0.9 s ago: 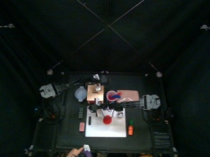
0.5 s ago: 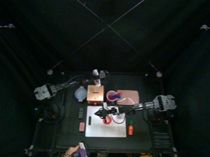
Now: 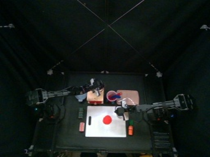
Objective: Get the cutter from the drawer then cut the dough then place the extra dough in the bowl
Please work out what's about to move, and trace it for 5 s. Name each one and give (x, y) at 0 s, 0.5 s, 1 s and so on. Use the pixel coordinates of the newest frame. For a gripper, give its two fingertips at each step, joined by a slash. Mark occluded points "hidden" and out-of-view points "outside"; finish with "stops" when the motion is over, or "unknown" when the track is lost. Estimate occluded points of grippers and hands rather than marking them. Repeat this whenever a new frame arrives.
left gripper: (100, 92)/(99, 89) (104, 104)/(104, 99) (102, 111)/(102, 106) (101, 113)/(101, 109) (99, 113)/(99, 109) (98, 113)/(97, 109) stops
right gripper: (115, 112)/(115, 111) (119, 116)/(119, 110) (119, 116)/(119, 112) (116, 116)/(116, 113) (109, 116)/(109, 113) (106, 119)/(105, 116) (107, 121)/(106, 117) stops

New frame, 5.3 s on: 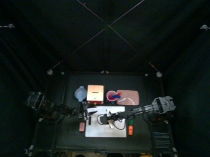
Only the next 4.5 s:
left gripper: (98, 111)/(97, 107) (101, 117)/(101, 112) (104, 123)/(105, 117) (105, 122)/(105, 117) (105, 122)/(105, 117) (105, 121)/(105, 119) (105, 121)/(105, 120) (105, 121)/(105, 120) (106, 121)/(106, 118) (106, 122)/(106, 115)
right gripper: (106, 122)/(105, 116) (108, 121)/(107, 116) (111, 121)/(109, 116) (110, 121)/(109, 116) (110, 121)/(109, 116) (109, 120)/(109, 117) stops

